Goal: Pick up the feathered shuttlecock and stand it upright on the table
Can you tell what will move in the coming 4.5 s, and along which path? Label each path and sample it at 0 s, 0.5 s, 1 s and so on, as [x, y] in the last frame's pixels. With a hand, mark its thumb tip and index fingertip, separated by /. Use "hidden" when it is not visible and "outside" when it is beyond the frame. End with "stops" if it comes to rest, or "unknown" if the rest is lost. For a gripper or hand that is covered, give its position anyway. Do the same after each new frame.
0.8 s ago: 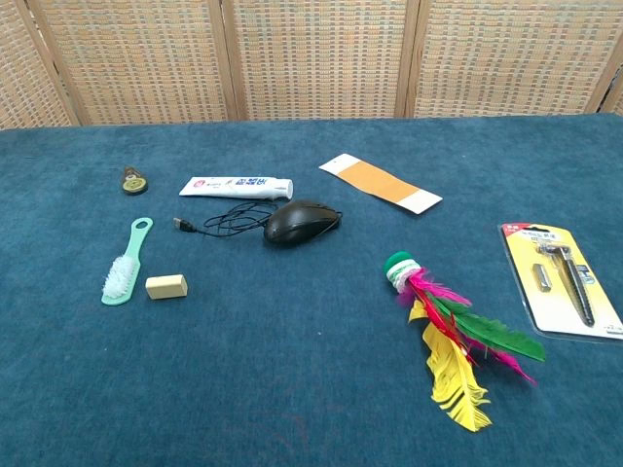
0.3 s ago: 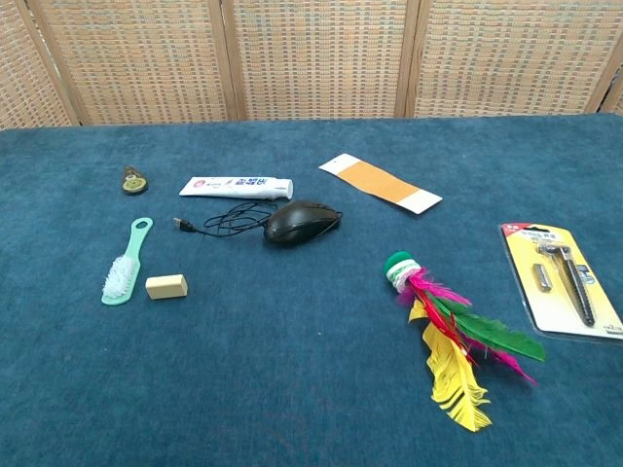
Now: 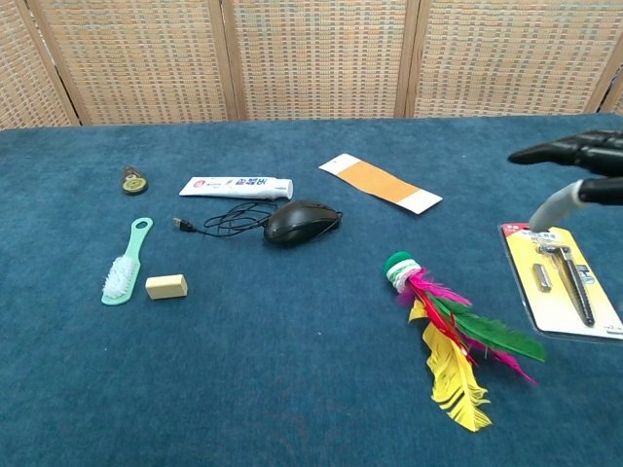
colorful feathered shuttlecock: [457, 336] [457, 336] [456, 336] [456, 336] [454, 335] [415, 286] [376, 211] [387, 203] [403, 192] [404, 190]
five-fingered robot hand: [621, 265]/[533, 228] [556, 326]/[483, 293] [525, 336]/[478, 317] [507, 335]/[484, 329] [501, 333]/[490, 328] [440, 270]/[446, 263] [394, 191]/[398, 180] [412, 196]/[415, 186] [451, 186]/[419, 121] [559, 54]/[528, 21]

